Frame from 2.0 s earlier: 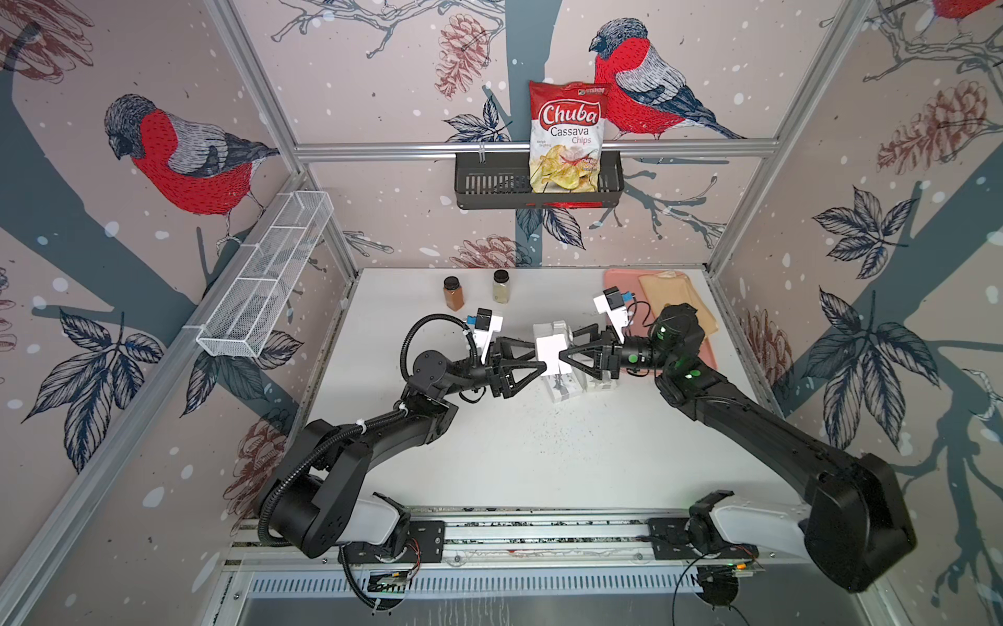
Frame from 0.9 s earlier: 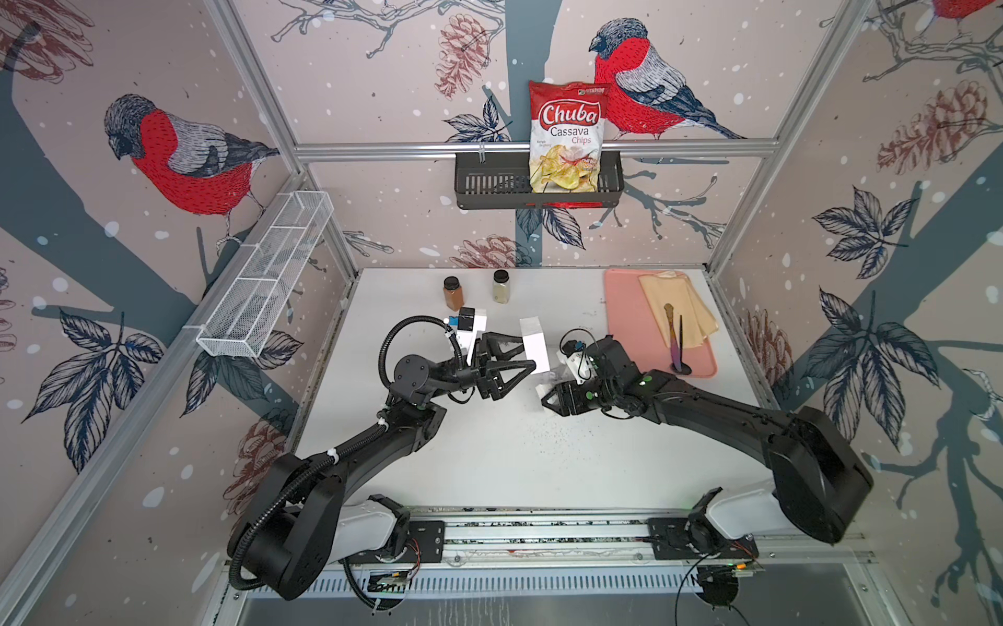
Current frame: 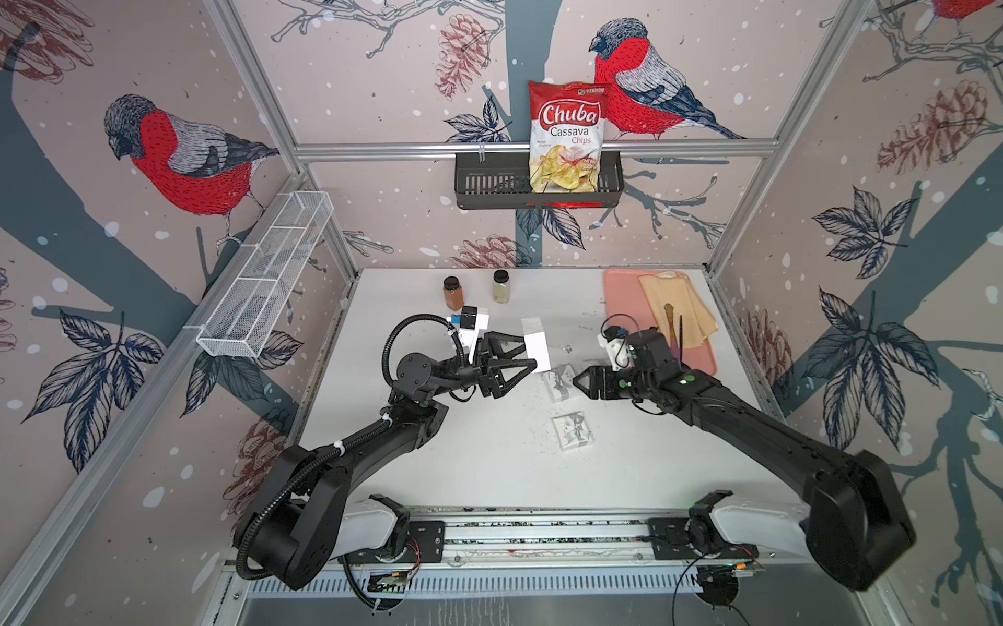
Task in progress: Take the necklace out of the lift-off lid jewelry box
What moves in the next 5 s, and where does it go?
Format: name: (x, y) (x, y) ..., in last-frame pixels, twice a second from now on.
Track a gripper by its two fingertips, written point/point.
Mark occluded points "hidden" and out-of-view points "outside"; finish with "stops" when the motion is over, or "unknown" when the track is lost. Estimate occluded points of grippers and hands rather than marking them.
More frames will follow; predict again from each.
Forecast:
white jewelry box base: (538, 351) (538, 354) (538, 359) (539, 363) (539, 361) (534, 357) (523, 410) (527, 418) stops
gray foam insert pad: hidden hidden hidden hidden hidden (540, 354) (523, 407) (527, 416) stops
robot's left gripper: (532, 342)/(535, 363) (533, 344)/(535, 366) (535, 348)/(534, 371) (538, 352)/(537, 376) (539, 351)/(538, 379) (494, 330)/(515, 356) (460, 331)/(492, 341) (441, 337)/(475, 340) (441, 339)/(474, 342) (442, 342)/(475, 345) (450, 349)/(480, 353)
robot's right gripper: (573, 381)/(595, 381) (574, 337)/(578, 331) (554, 350)/(555, 340) (545, 343)/(545, 336) (544, 341)/(544, 341) (546, 336)/(546, 336) (531, 395)/(532, 395) (532, 408)/(541, 402) (525, 416)/(535, 409) (521, 423)/(534, 413) (530, 415)/(534, 413)

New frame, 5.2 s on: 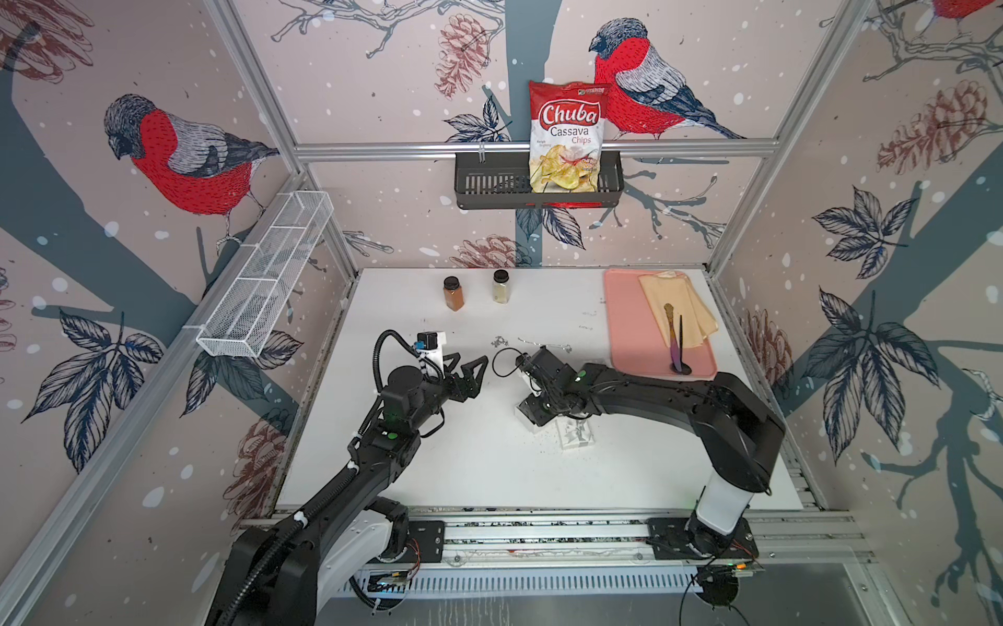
gray foam insert pad: (533, 410) (533, 396) (541, 372) (541, 374) (540, 373) (538, 372) (529, 353) (525, 350) (528, 347) stops
thin silver necklace: hidden (533, 396) (541, 372) (541, 374) (540, 373) (538, 372) (530, 354) (527, 352) (529, 349) stops
robot's left gripper: (460, 355)/(486, 359) (471, 362)/(493, 367) (509, 353)/(527, 368) (513, 351)/(530, 365) (520, 355)/(532, 368) (527, 359)/(530, 362) (521, 355)/(522, 356) (515, 361)/(516, 362) (515, 351)/(516, 353) stops
robot's right gripper: (531, 409)/(535, 406) (532, 394)/(535, 393) (535, 367)/(538, 365) (537, 365)/(540, 362) (534, 369)/(538, 365) (533, 369)/(537, 364) (548, 365)/(559, 354) (559, 363)/(564, 354) (558, 360)/(563, 352) (553, 361)/(560, 353) (549, 366)/(555, 358)

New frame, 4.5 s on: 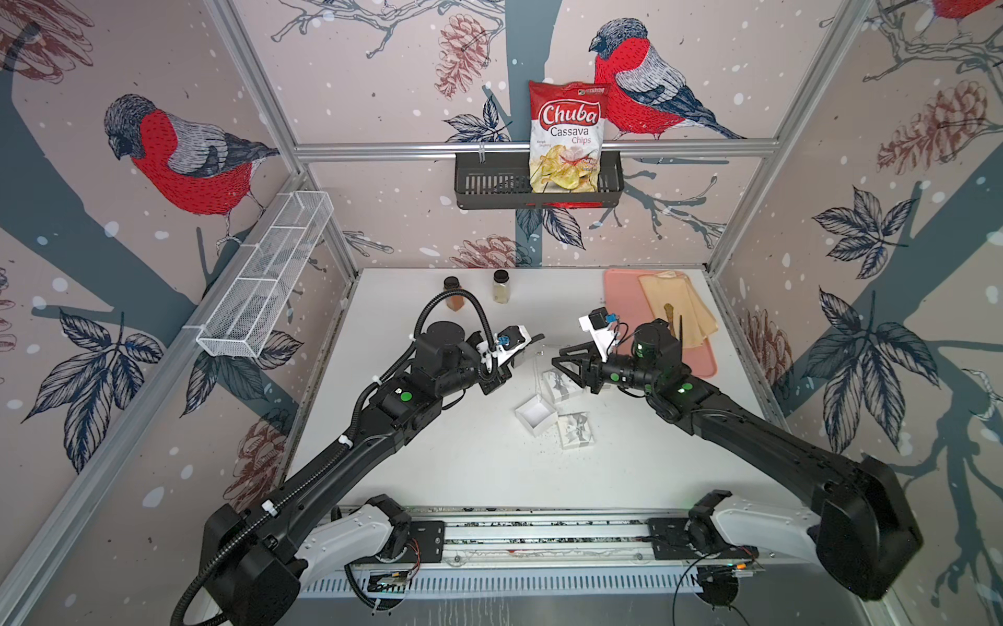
gray foam insert pad: (531, 341) (530, 341) (531, 343) (530, 346) (529, 347) (525, 348) (509, 346) (494, 343) (476, 341) stops
thin silver necklace: (533, 344) (533, 344) (534, 347) (540, 350) (547, 351) (550, 351) (532, 344) (514, 337) (495, 330) (478, 331) (482, 338)
robot's left gripper: (522, 347)/(523, 349) (518, 350)/(518, 351) (520, 352)/(521, 354) (521, 355)/(521, 356) (518, 355)/(519, 356) (514, 358)/(515, 360) (515, 368)/(516, 369) (492, 356)/(493, 357) (468, 354)/(470, 355) (462, 353)/(463, 354) (459, 353)/(461, 354)
robot's right gripper: (553, 361)/(559, 353) (548, 366)/(554, 358) (535, 368)/(540, 361) (533, 361)/(536, 358) (538, 360)/(540, 358) (563, 343)/(566, 341) (569, 330)/(572, 329) (534, 323)/(537, 322) (486, 315)/(489, 313) (466, 315)/(469, 313) (467, 319)/(469, 317)

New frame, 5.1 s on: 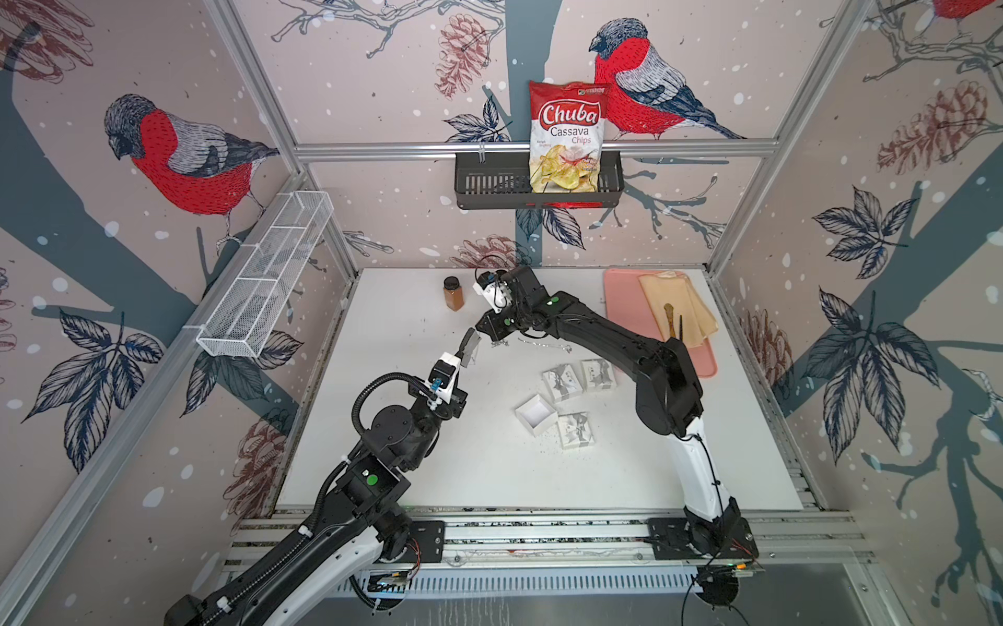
gray foam insert pad: (469, 340) (478, 341) (490, 341) (503, 336) (517, 330) (528, 329) (535, 329) (535, 328) (539, 324) (550, 339) (557, 402)
thin silver necklace: (484, 340) (507, 351) (517, 357) stops
robot's left gripper: (461, 353)/(462, 354) (470, 356)/(472, 357) (484, 356)/(485, 357) (495, 350)/(497, 350) (509, 343)/(510, 344) (517, 340)/(518, 341) (519, 340)/(519, 341) (517, 342)/(518, 343) (518, 341)/(519, 341) (501, 351)/(516, 365) (487, 364)/(504, 376)
robot's right gripper: (477, 328)/(479, 326) (524, 351)/(526, 350) (536, 354)/(540, 353) (549, 355)/(561, 352) (544, 344)/(550, 338) (541, 351)/(542, 344) (542, 343)/(543, 337) (542, 347)/(543, 336) (542, 343)/(542, 340) (552, 349)/(552, 349) (563, 413)/(564, 413)

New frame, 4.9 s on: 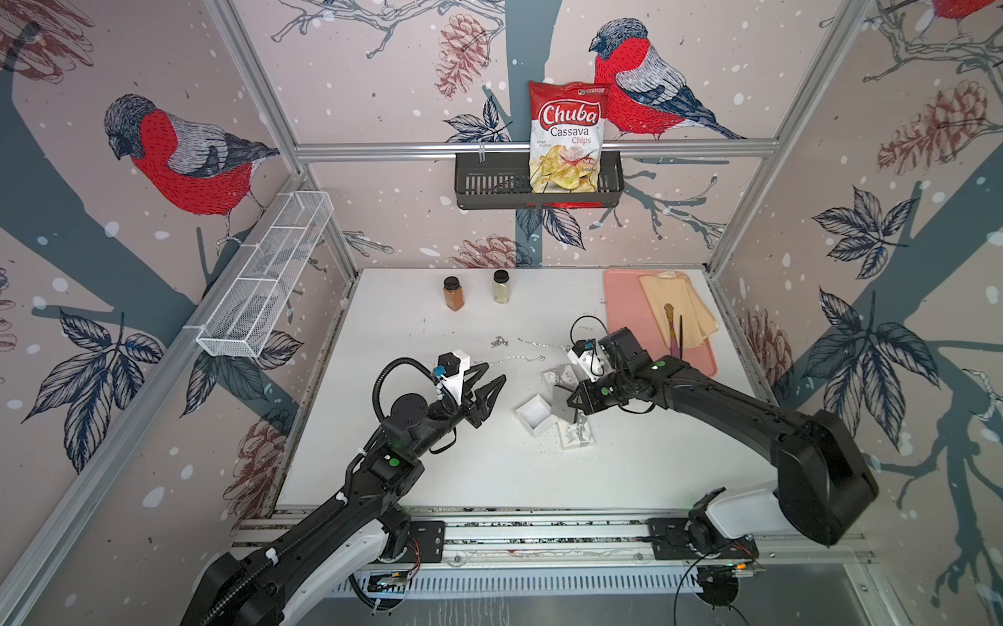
gray foam insert pad: (563, 402) (542, 402) (530, 411) (526, 415) (525, 412) (529, 415) stops
robot's left gripper: (488, 365)/(504, 377) (482, 364)/(499, 376) (477, 386)/(491, 393) (483, 416)/(488, 419) (499, 433)/(500, 433) (512, 420)/(513, 420) (505, 413)/(521, 419) (501, 412)/(516, 417) (503, 421)/(516, 426) (503, 418)/(515, 423) (481, 398)/(498, 402)
robot's right gripper: (568, 403)/(568, 403) (549, 408)/(550, 408) (529, 412)/(530, 412) (529, 416)/(529, 416) (528, 409)/(528, 409) (532, 416)/(533, 416) (537, 414)/(538, 414) (534, 421)/(535, 421) (530, 420)/(531, 420) (526, 406)/(541, 399) (524, 405)/(528, 403)

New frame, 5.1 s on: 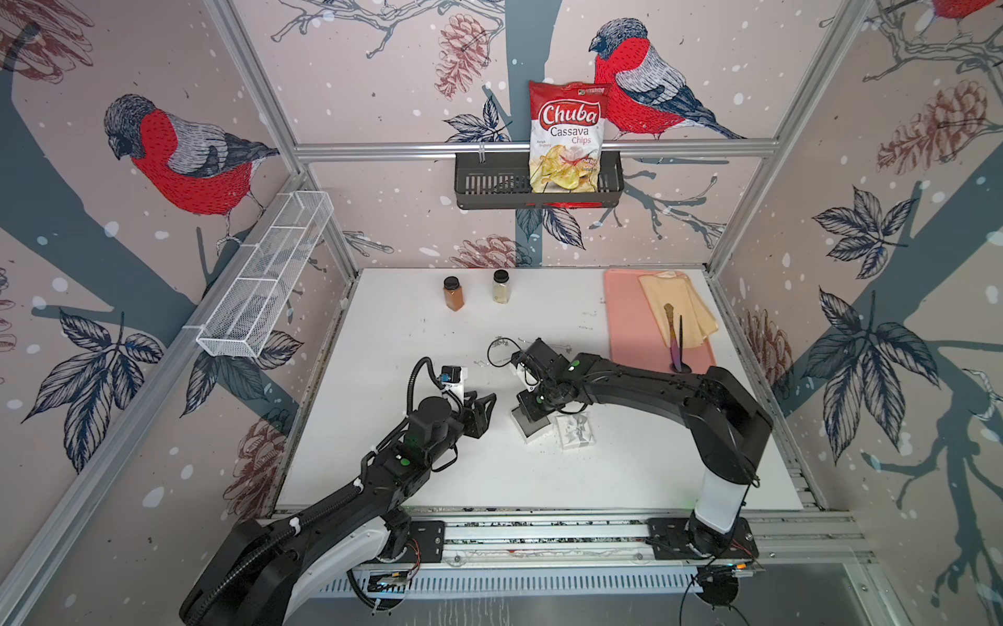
robot's left gripper: (476, 393)/(495, 396) (474, 394)/(493, 397) (475, 396)/(493, 399) (475, 394)/(493, 397) (475, 393)/(493, 396) (473, 391)/(492, 394) (471, 388)/(490, 391) (467, 379)/(489, 383) stops
robot's right gripper: (523, 411)/(526, 409) (524, 420)/(527, 419) (525, 414)/(529, 412) (516, 416)/(519, 415) (529, 397)/(533, 395) (530, 402)/(533, 401) (526, 405)/(533, 401) (544, 403)/(574, 392) (558, 430)/(592, 421) (559, 434)/(589, 424) (555, 431)/(579, 422)

